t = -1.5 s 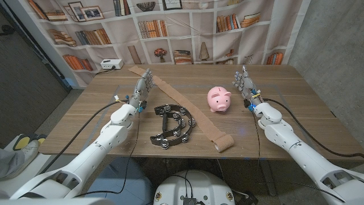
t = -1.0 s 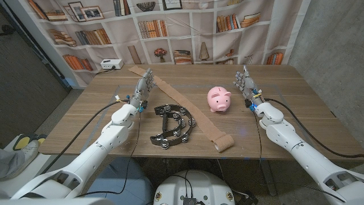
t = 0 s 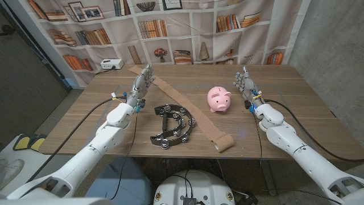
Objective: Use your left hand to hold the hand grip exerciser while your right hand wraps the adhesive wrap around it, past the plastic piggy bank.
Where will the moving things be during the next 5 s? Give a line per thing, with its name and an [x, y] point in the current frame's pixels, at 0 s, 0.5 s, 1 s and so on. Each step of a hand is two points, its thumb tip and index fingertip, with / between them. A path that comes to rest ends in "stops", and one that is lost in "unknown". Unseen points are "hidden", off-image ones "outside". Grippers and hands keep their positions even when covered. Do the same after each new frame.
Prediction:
left robot hand: [152, 68]/[150, 64] [151, 67]/[149, 63] [151, 66]/[149, 63] [152, 65]/[149, 62] [154, 65]/[152, 61] [156, 65]/[155, 60] [158, 67]/[156, 58] [159, 68]/[158, 56] [161, 70]/[158, 55] [163, 73]/[159, 56] [166, 77]/[163, 60]

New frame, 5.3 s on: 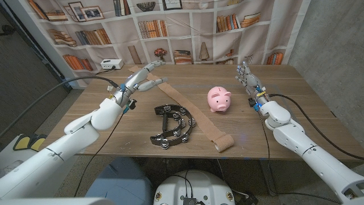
left robot hand: [167, 80]/[166, 63] [169, 84]/[169, 65] [171, 87]/[171, 67] [169, 89]/[170, 69] [168, 92]/[169, 72] [166, 93]/[168, 73] [164, 94]/[168, 73] [163, 94]/[168, 74] [162, 95]/[168, 74] [160, 96]/[168, 77] [159, 98]/[168, 81]

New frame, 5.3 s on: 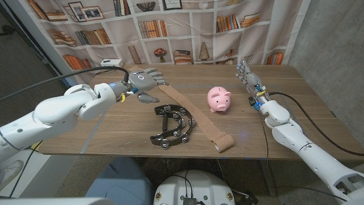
left robot hand: [159, 101]/[169, 84] [159, 105]/[169, 88] [159, 108]/[169, 93] [160, 111]/[169, 96] [160, 114]/[170, 100] [162, 117]/[171, 103] [164, 119]/[172, 106] [166, 120]/[173, 107] [167, 121]/[174, 109] [168, 122]/[174, 110] [169, 124]/[175, 112]
right robot hand: [244, 60]/[238, 65] [244, 59]/[238, 63] [244, 59]/[238, 62] [244, 58]/[238, 60] [244, 57]/[238, 59] [243, 57]/[237, 58] stops

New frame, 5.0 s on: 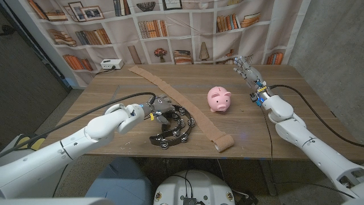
black half-moon tambourine: [173, 126] [172, 127] [171, 128] [170, 131] [169, 133] [170, 133] [171, 131] [172, 128] [173, 118] [173, 109] [170, 101]
left robot hand: [169, 124]/[175, 112] [169, 125]/[174, 113] [168, 125]/[173, 116] [166, 123]/[172, 119] [165, 124]/[172, 120] [165, 125]/[172, 121] [165, 123]/[171, 119] [166, 120]/[170, 115] [164, 111]/[168, 105] [163, 102]/[166, 96] [159, 96]/[161, 90]
right robot hand: [241, 57]/[235, 59] [240, 57]/[234, 59] [240, 57]/[234, 59] [241, 56]/[235, 59] [243, 56]/[236, 59] [245, 56]/[237, 59] [247, 56]/[239, 58] [249, 56]/[241, 58] [249, 55]/[242, 57] [250, 52]/[243, 55] [251, 51]/[243, 54]

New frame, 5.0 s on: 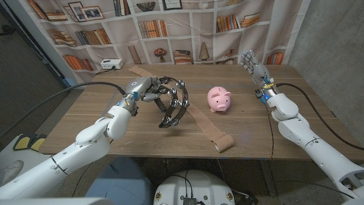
black half-moon tambourine: [170, 101] [166, 97] [160, 95] [155, 93] [151, 91] [148, 90] [146, 89] [145, 89] [144, 88] stops
left robot hand: [159, 96]/[161, 90] [154, 93]/[156, 86] [148, 92]/[150, 85] [143, 90]/[144, 83] [140, 89]/[141, 82] [138, 88]/[139, 81] [136, 87]/[136, 81] stops
right robot hand: [251, 51]/[243, 54] [250, 52]/[243, 54] [244, 55]/[240, 55] [237, 59]/[235, 56] [230, 64]/[229, 57] [225, 71]/[224, 61] [221, 79]/[220, 65] [217, 91]/[214, 75] [217, 100]/[214, 81] [217, 110]/[212, 89] [219, 120]/[211, 99]

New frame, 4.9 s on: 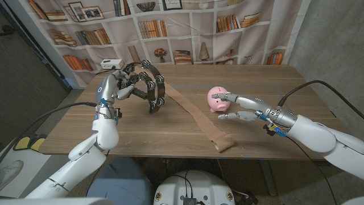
right robot hand: [218, 117]/[212, 96] [220, 132]/[211, 110] [219, 138]/[209, 116] [218, 144]/[208, 122] [217, 150]/[206, 128] [218, 150]/[208, 130] [219, 151]/[209, 132] [222, 152]/[210, 134] [225, 153]/[212, 136] [227, 154]/[214, 139] [227, 153]/[216, 139]

